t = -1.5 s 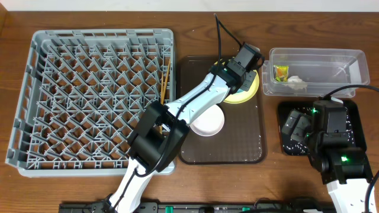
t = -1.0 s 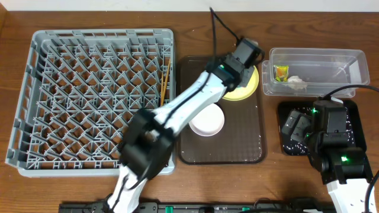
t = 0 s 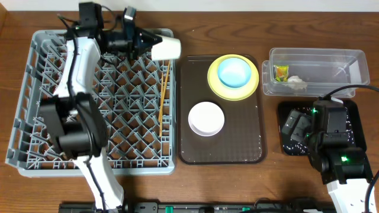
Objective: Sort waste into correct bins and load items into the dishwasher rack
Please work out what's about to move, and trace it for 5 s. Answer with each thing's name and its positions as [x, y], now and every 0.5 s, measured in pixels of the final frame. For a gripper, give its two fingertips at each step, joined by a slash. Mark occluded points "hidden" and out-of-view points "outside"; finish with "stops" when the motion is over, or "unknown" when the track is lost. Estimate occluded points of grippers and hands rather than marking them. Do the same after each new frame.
white cup: [166, 49] [162, 53] [157, 56] [150, 61] [144, 64] [143, 66] [143, 67] [143, 67] [143, 69] stops
left gripper: [162, 38]/[161, 41] [157, 42]/[156, 45] [152, 46]/[151, 49] [147, 47]/[142, 55] [133, 43]/[127, 58] [129, 46]/[127, 59] [136, 55]/[140, 62] [142, 63]/[152, 64] [141, 63]/[150, 65] [141, 63]/[150, 65] [137, 62]/[147, 63]

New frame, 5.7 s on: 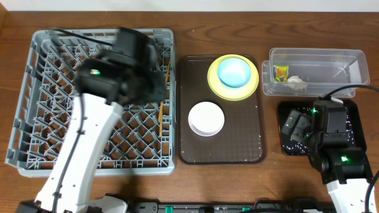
white bowl: [206, 119] [206, 119] hidden [206, 119] [206, 119] [206, 119] [206, 119] [201, 121] [191, 104] [172, 119] [160, 126]
left gripper: [152, 80]/[158, 95] [201, 108]/[210, 120] [211, 116]/[221, 126] [215, 120]/[225, 130] [217, 122]/[227, 131] [219, 124]/[224, 129] [219, 125]/[223, 129] [215, 126]/[219, 130] [204, 99]/[204, 104] [176, 111]/[175, 114] [160, 116]/[160, 119]

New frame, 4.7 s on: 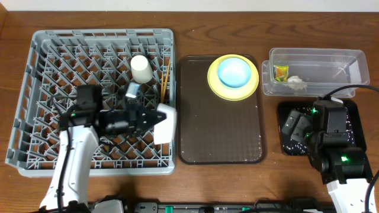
white bowl: [165, 124] [158, 126] [155, 129] [151, 131] [141, 133] [138, 137] [138, 137] [139, 136] [141, 133] [144, 133] [145, 139]
wooden chopsticks: [163, 96] [163, 96] [163, 96] [163, 96] [163, 96] [163, 96] [163, 96] [163, 96] [163, 93] [162, 88] [162, 88]
left gripper: [166, 115]/[166, 118] [158, 117]/[157, 120] [152, 116]/[151, 119] [146, 114]/[144, 118] [128, 110]/[124, 124] [119, 122]/[118, 135] [122, 140]/[122, 153] [130, 143]/[131, 156] [137, 143]/[138, 155] [143, 134]/[143, 148] [149, 131]/[153, 142]

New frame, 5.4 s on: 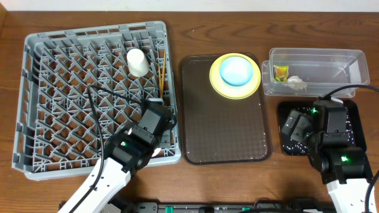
left gripper: [154, 131]/[165, 139] [153, 132]/[163, 140] [153, 130]/[164, 138] [161, 122]/[172, 130] [168, 120]/[179, 127] [168, 123]/[179, 130] [167, 126]/[178, 134] [166, 129]/[177, 138] [166, 132]/[177, 141] [166, 135]/[177, 144] [160, 132]/[172, 140]

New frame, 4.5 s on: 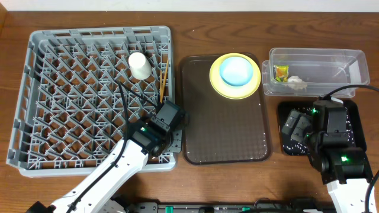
left gripper: [166, 135]/[176, 144] [160, 131]/[171, 140] [180, 126]/[191, 134] [199, 146]/[207, 155] [201, 153]/[208, 162] [201, 158]/[206, 166] [199, 159]/[205, 167] [208, 143]/[215, 152] [224, 117]/[233, 126] [240, 90]/[251, 100] [246, 79]/[255, 87]

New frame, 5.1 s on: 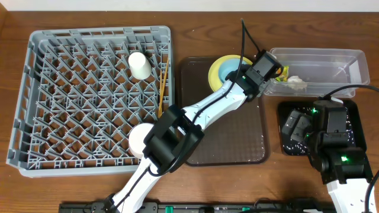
light blue bowl: [235, 73] [232, 73] [230, 73] [169, 54] [147, 77] [146, 90] [151, 94] [155, 92] [155, 91] [157, 93] [154, 95]
left gripper: [246, 79]/[253, 86] [244, 80]/[250, 85] [243, 80]/[248, 84] [182, 49]/[182, 53] [148, 64]/[147, 67] [144, 76]/[142, 79] [148, 80]/[147, 83] [153, 78]/[151, 81] [152, 75]/[151, 78] [155, 78]/[153, 81] [142, 75]/[137, 85]

